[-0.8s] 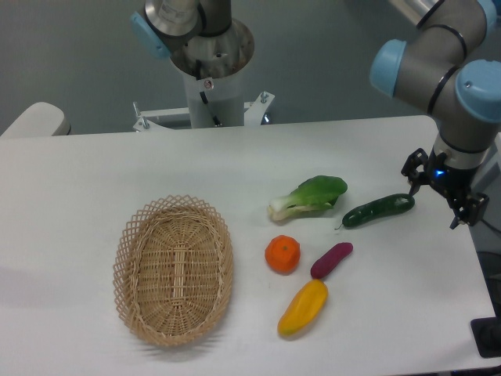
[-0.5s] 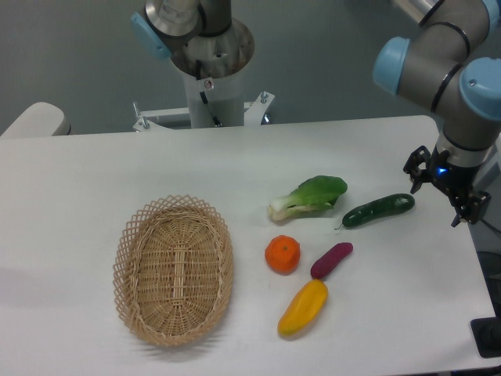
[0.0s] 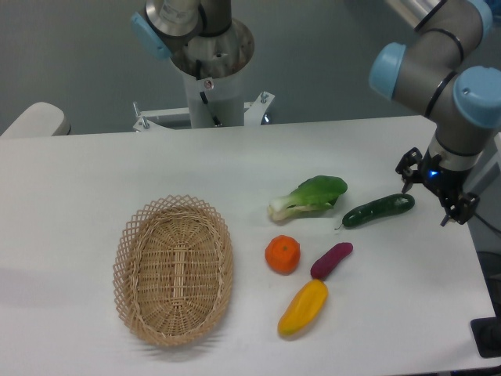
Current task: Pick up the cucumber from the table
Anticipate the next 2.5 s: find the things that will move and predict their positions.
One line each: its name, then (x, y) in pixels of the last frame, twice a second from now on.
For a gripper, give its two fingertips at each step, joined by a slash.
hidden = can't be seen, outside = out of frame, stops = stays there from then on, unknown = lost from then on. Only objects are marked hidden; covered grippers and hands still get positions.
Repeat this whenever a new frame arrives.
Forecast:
dark green cucumber: (378, 211) (378, 211) (378, 211) (378, 211) (384, 213) (395, 216)
gripper: (444, 220)/(408, 191) (424, 224)/(391, 195) (413, 219)/(385, 191) (400, 215)/(374, 187) (394, 209)/(387, 201) (416, 208)/(409, 202)

